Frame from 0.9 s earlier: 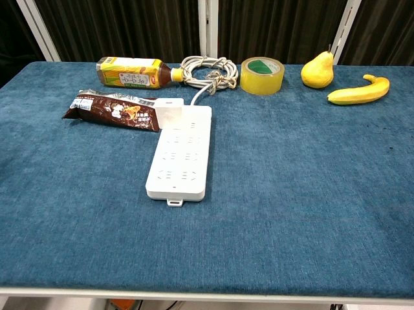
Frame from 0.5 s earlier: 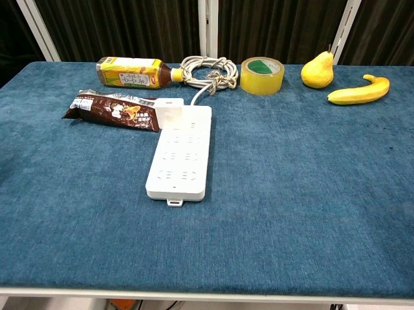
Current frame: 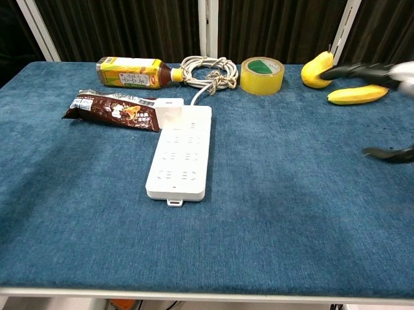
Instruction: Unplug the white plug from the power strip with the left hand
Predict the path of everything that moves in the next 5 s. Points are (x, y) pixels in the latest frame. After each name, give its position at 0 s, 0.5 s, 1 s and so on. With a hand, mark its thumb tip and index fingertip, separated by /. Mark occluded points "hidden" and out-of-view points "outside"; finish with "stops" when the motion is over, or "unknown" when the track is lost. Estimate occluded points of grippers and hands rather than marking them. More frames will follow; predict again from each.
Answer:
white plug: (169, 114) (169, 114) (169, 114) (169, 114) (169, 114) (170, 114) (172, 113) (173, 110) (174, 106) (176, 97) (156, 74)
left robot hand: outside (124, 96)/(155, 53) (152, 116)/(171, 81) (165, 120)/(180, 92) (168, 123)/(178, 98) (173, 125)/(178, 102) (175, 124)/(180, 101) (176, 120)/(180, 97) (176, 114)/(180, 92) (179, 103)/(181, 83) (158, 82)/(162, 59)
right robot hand: (364, 152)/(320, 76) (245, 196)/(188, 142) (226, 205)/(173, 157) (223, 208)/(172, 161) (221, 210)/(172, 162) (220, 210)/(173, 162) (219, 208)/(173, 161) (218, 207)/(173, 160) (218, 206)/(174, 159) (220, 207)/(175, 160) (223, 186)/(179, 134)

